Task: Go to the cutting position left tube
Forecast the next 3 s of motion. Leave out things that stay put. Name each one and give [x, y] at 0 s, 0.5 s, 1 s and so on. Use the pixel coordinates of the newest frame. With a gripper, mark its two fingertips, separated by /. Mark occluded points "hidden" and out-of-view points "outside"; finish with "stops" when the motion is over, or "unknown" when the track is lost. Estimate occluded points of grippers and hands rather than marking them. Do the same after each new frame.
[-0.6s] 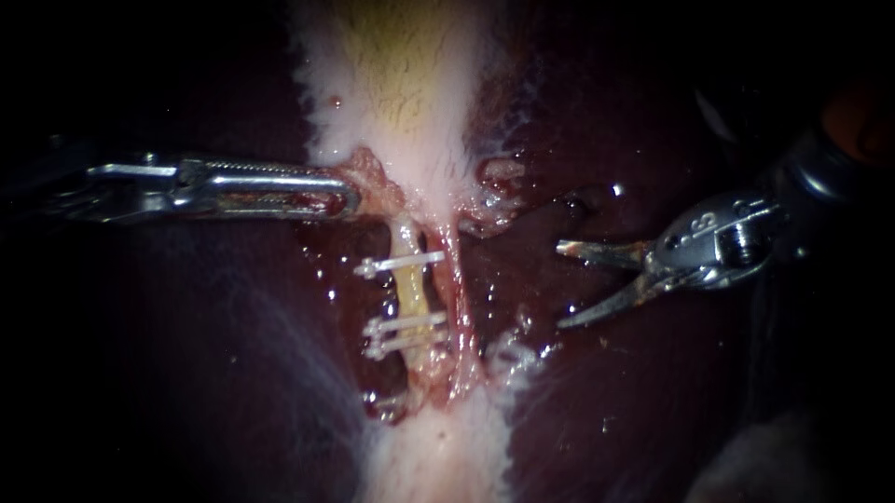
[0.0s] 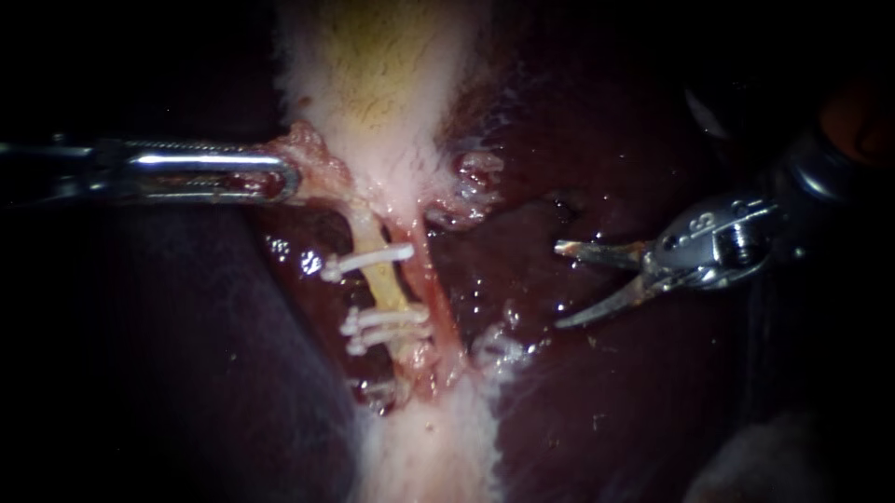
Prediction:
yellowish tube with white clips: [387, 292] [387, 292] [389, 295] [388, 293] [385, 293] [371, 297] [358, 300]
right gripper: [554, 247]/[554, 327] [470, 267]/[466, 351] [392, 289]/[385, 365] [390, 269]/[366, 338] [377, 266]/[340, 328] [335, 289]/[307, 348] [299, 296]/[280, 362]

